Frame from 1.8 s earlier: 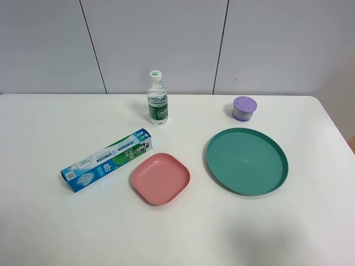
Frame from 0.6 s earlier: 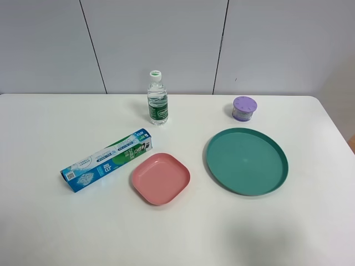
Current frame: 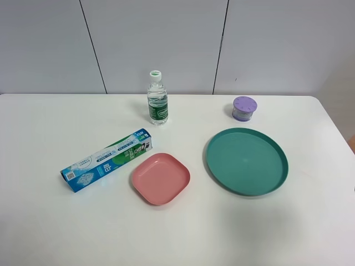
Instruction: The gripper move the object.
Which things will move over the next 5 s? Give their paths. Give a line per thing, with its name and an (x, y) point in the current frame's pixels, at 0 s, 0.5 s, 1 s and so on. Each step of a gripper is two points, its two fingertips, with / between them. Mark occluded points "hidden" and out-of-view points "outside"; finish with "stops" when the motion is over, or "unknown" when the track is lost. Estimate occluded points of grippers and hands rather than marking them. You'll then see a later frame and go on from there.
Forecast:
purple lidded round container: (244, 109) (244, 109) (244, 109) (244, 109) (244, 109) (244, 109) (244, 109) (244, 109) (242, 97) (220, 95) (164, 112)
black robot gripper: outside (323, 92)/(353, 95) (281, 85)/(316, 87) (249, 89)/(284, 90) (236, 100)/(268, 101) (233, 104)/(263, 106) (233, 107)/(259, 108) (232, 110)/(256, 111) (228, 100)/(255, 97) (205, 101)/(234, 92) (149, 122)/(176, 107)

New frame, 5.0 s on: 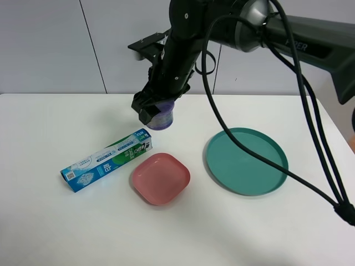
purple lidded round container: (159, 114) (160, 133) (160, 153) (160, 166) (161, 172) stops
black robot gripper: (145, 124)/(171, 108) (147, 144)/(172, 129) (149, 164)/(172, 150) (149, 178)/(172, 165) (151, 185)/(172, 171) (149, 186)/(175, 169) (171, 174)/(200, 156) (214, 152)/(244, 133) (242, 137)/(273, 117) outside outside

